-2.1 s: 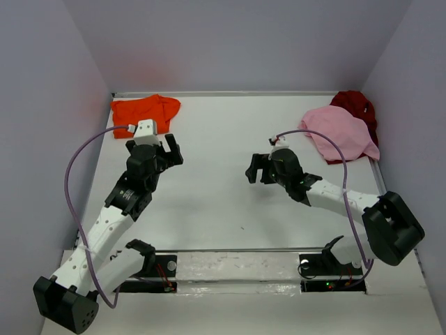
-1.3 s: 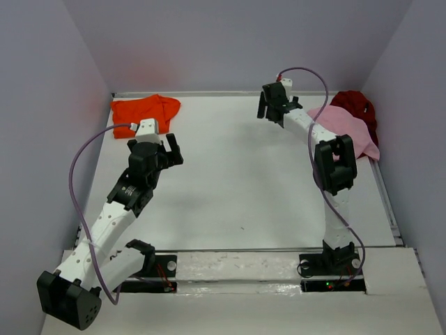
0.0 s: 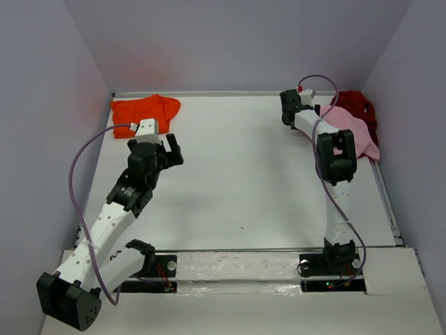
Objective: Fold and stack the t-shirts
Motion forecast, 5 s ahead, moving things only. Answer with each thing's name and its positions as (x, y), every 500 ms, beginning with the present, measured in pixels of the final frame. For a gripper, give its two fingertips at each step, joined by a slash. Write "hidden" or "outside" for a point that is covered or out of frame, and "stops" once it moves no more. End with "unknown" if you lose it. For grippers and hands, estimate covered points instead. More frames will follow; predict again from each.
pink t-shirt: (339, 133) (341, 133) (263, 149) (251, 173) (247, 190) (239, 194) (225, 174) (242, 168) (254, 181) (229, 174) (215, 174)
robot's right gripper: (307, 127)/(320, 127) (312, 132)/(312, 132) (269, 119)/(269, 119) (275, 106)/(275, 106) (267, 152)/(267, 152) (233, 156)/(233, 156) (224, 107)/(224, 107) (279, 103)/(279, 103) (258, 115)/(258, 115) (180, 145)/(180, 145) (253, 106)/(253, 106)

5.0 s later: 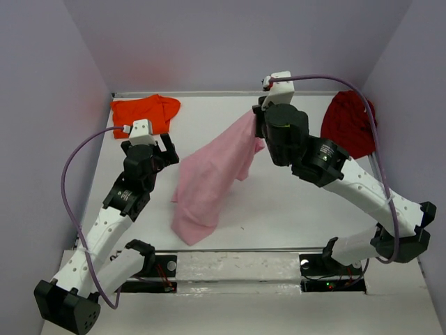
pink t-shirt: (214, 174) (238, 180) (262, 186) (274, 188) (274, 188) (274, 188) (274, 188) (275, 187) stops
robot's right gripper: (261, 107)/(261, 107) (258, 135)/(285, 131) (231, 210)/(251, 199) (202, 238)/(220, 224) (201, 241)/(217, 228) (204, 239)/(218, 229) (214, 232)/(214, 232) (224, 213)/(224, 213) (251, 203)/(251, 203) (250, 208)/(263, 205) (243, 217)/(255, 212)

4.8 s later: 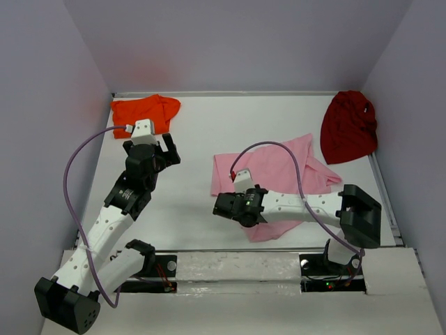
robot's right gripper: (248, 211)/(260, 207) (240, 225)/(251, 220) (242, 224)/(254, 220) (241, 218)/(252, 214) (241, 216)/(252, 212) (251, 215)/(261, 212) (251, 210)/(262, 208) (254, 214)/(263, 212) (263, 213)/(263, 213) (258, 214)/(272, 211) (257, 212)/(269, 210)

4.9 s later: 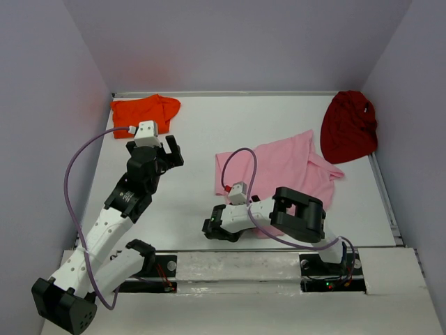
robot's right gripper: (257, 213)/(270, 210) (260, 212)/(266, 211) (263, 212)/(265, 212) (264, 212)/(264, 212) (247, 203)/(247, 203) (250, 191)/(250, 191) (272, 167)/(272, 167) (251, 203)/(261, 201) (244, 216)/(260, 212) (251, 221)/(267, 218) (254, 213)/(270, 211)

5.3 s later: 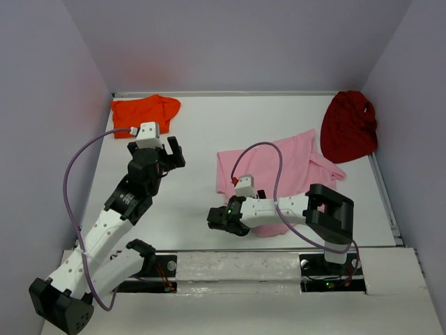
robot's right gripper: (254, 209)/(269, 207) (256, 210)/(271, 208) (258, 214)/(271, 211) (262, 215)/(271, 213) (260, 213)/(270, 210) (261, 213)/(261, 213) (259, 208)/(264, 207) (255, 209)/(261, 208) (257, 209)/(257, 209) (257, 206)/(257, 206) (250, 186)/(250, 186)

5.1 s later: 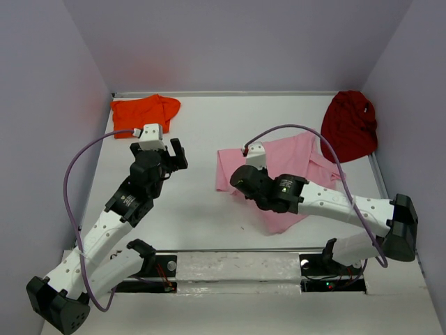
pink t-shirt: (282, 177) (283, 174) (278, 174) (275, 175) (275, 175) (276, 175) (277, 176) (276, 177) (261, 179) (224, 186) (176, 199)
robot's left gripper: (157, 150)/(182, 148) (157, 150)/(182, 148) (182, 159)/(203, 156) (194, 190)/(212, 185) (194, 212)/(211, 207) (204, 202)/(221, 196) (210, 196)/(223, 193) (220, 193)/(220, 193) (204, 164)/(204, 164) (149, 147)/(149, 147) (139, 122)/(139, 122)
robot's right gripper: (249, 182)/(249, 182) (252, 164)/(252, 164) (276, 126)/(276, 126) (272, 134)/(272, 134) (273, 134)/(273, 134) (274, 137)/(274, 137) (277, 140)/(277, 140) (284, 140)/(284, 140) (298, 141)/(298, 141) (320, 141)/(320, 141) (318, 122)/(318, 122)

